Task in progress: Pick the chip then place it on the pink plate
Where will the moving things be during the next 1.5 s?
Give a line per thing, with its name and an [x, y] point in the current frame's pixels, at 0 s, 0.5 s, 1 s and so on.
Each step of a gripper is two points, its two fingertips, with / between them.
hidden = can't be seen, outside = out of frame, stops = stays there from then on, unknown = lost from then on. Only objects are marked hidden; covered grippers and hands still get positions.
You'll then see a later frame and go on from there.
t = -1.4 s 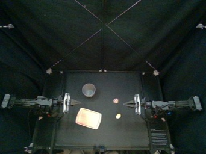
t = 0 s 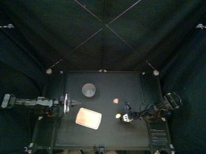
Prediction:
right gripper: [120, 120]/[120, 117] [117, 119]/[119, 115] [116, 118]/[117, 114] [116, 117]/[117, 114]

